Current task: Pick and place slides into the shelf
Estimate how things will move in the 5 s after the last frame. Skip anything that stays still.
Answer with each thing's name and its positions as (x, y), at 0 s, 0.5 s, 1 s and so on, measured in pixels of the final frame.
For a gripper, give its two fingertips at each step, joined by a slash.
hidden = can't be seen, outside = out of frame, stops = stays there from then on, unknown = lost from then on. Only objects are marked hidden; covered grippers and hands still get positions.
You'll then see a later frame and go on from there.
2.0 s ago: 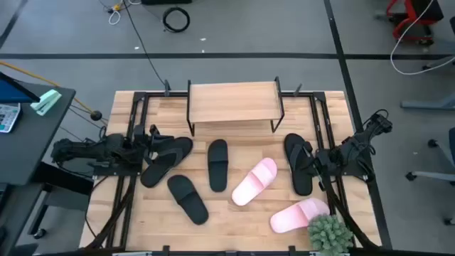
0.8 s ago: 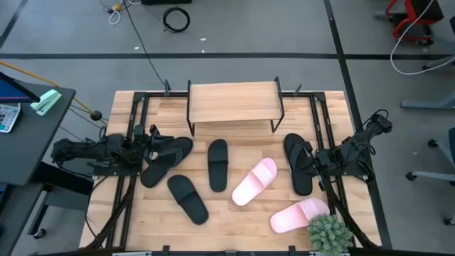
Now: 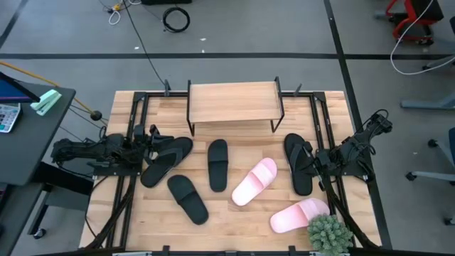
robot's left gripper: (173, 139)/(173, 140) (173, 139)/(173, 140) (173, 139)/(173, 140) (173, 139)/(173, 140) (173, 138)/(173, 139) (175, 143)/(174, 143) (159, 135)/(158, 135) (165, 136)/(165, 137) (176, 137)/(176, 137) (181, 132)/(182, 137) (185, 133)/(186, 141)

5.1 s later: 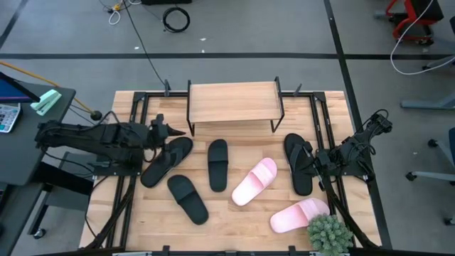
black slide sandal: (218, 165) (218, 165) (218, 165) (218, 165) (218, 165) (218, 165) (218, 165) (218, 165) (217, 164) (217, 162) (215, 141)
robot's left gripper: (186, 135)/(187, 142) (189, 151)/(189, 157) (174, 160)/(177, 165) (177, 165)/(180, 171) (190, 180)/(190, 185) (190, 178)/(191, 185) (204, 165)/(204, 172) (213, 160)/(213, 167) (215, 152)/(215, 159) (220, 161)/(220, 162) (220, 117)/(220, 118)
robot's right gripper: (294, 174)/(293, 173) (294, 174)/(293, 173) (294, 174)/(293, 173) (294, 174)/(293, 173) (292, 165)/(291, 165) (297, 148)/(297, 148) (284, 153)/(284, 146) (262, 152)/(263, 142) (258, 146)/(260, 137) (259, 147)/(261, 138) (260, 149)/(263, 141)

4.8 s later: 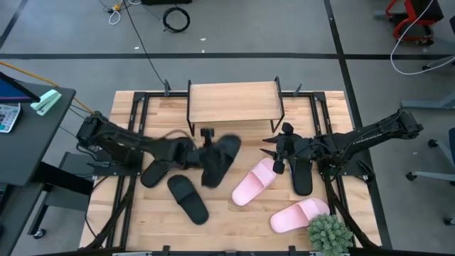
black slide sandal: (220, 161) (207, 111) (200, 101) (197, 99) stops
black slide sandal: (188, 199) (188, 199) (188, 199) (188, 199) (188, 199) (188, 199) (188, 199) (188, 199) (189, 196) (191, 189) (193, 181)
robot's left gripper: (225, 145)/(225, 145) (207, 97)/(207, 98) (195, 87)/(195, 88) (191, 86)/(193, 92) (191, 85)/(195, 93) (188, 108)/(191, 116) (184, 145)/(186, 154) (170, 147)/(174, 155) stops
robot's right gripper: (260, 149)/(262, 141) (261, 150)/(263, 142) (261, 150)/(263, 142) (261, 150)/(263, 142) (261, 150)/(263, 142) (260, 152)/(262, 144) (227, 178)/(225, 169) (196, 201)/(192, 192) (189, 199)/(185, 189) (186, 185)/(184, 179) (189, 168)/(189, 168)

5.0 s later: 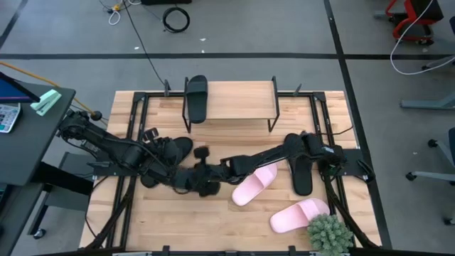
black slide sandal: (193, 181) (222, 117) (231, 90) (222, 93) (220, 94) (219, 94) stops
robot's left gripper: (168, 146)/(172, 154) (168, 146)/(172, 154) (168, 146)/(172, 154) (168, 146)/(172, 154) (168, 146)/(172, 154) (168, 146)/(172, 154) (168, 146)/(172, 154) (168, 146)/(172, 154) (168, 146)/(172, 154) (170, 147)/(174, 155) (197, 166)/(197, 175)
robot's right gripper: (189, 168)/(189, 168) (239, 95)/(240, 95) (241, 81)/(242, 81) (232, 86)/(232, 86) (228, 87)/(230, 87) (228, 88)/(229, 87) (226, 89)/(230, 87) (224, 91)/(228, 89) (219, 98)/(223, 95) (237, 128)/(240, 124) (253, 186)/(255, 182)

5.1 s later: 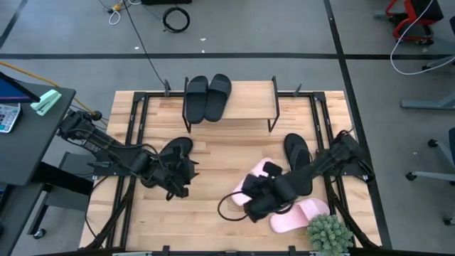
pink slide sandal: (300, 215) (300, 215) (300, 215) (300, 215) (301, 215) (301, 213) (295, 209) (274, 185) (258, 135) (251, 97) (247, 95)
robot's left gripper: (198, 165)/(199, 174) (197, 157)/(198, 166) (198, 151)/(199, 160) (198, 143)/(200, 152) (198, 142)/(200, 151) (198, 142)/(200, 151) (198, 142)/(200, 151) (198, 142)/(200, 150) (197, 138)/(199, 146) stops
robot's right gripper: (253, 188)/(255, 184) (265, 199)/(268, 195) (294, 209)/(299, 206) (303, 214)/(307, 211) (307, 210)/(311, 207) (309, 207)/(314, 205) (308, 203)/(309, 202) (269, 175)/(270, 175) (264, 112)/(265, 112) (253, 83)/(253, 83) (247, 81)/(247, 81)

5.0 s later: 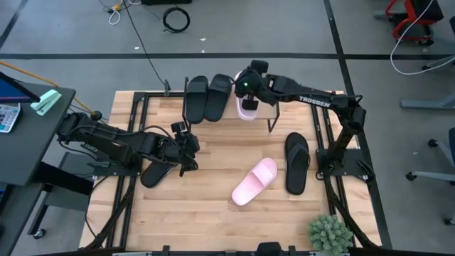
pink slide sandal: (247, 95) (245, 100) (243, 101) (239, 105) (239, 106) (242, 103) stops
robot's right gripper: (247, 81)/(247, 81) (243, 87)/(243, 87) (239, 90)/(240, 87) (238, 93)/(239, 90) (239, 92)/(241, 89) (243, 87)/(244, 83) (241, 94)/(242, 89) (240, 97)/(241, 92) (246, 113)/(248, 107) (257, 116)/(257, 116) (257, 109)/(257, 109)

